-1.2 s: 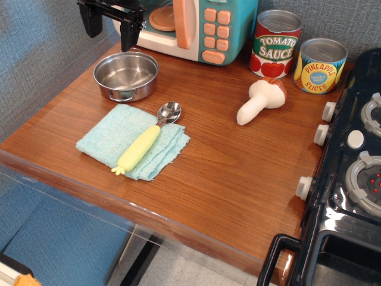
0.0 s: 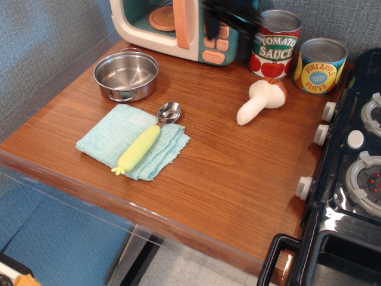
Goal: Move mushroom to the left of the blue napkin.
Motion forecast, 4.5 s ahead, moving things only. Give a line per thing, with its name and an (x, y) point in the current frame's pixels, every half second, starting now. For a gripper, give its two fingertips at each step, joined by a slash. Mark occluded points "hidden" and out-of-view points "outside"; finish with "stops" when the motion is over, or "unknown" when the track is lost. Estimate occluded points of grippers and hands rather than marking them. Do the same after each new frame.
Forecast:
white toy mushroom with brown cap: (263, 99) (263, 99) (263, 99) (243, 90) (208, 74) (174, 57) (87, 64) (54, 91) (63, 117) (67, 127)
black robot gripper: (211, 39)/(242, 60) (225, 58)/(255, 80) (239, 77)/(269, 100) (226, 76)/(252, 98) (194, 64)/(216, 80) (162, 51)/(179, 61) (73, 65)/(88, 73) (32, 82)/(52, 91) (33, 91)/(58, 102) (32, 91)/(60, 105)

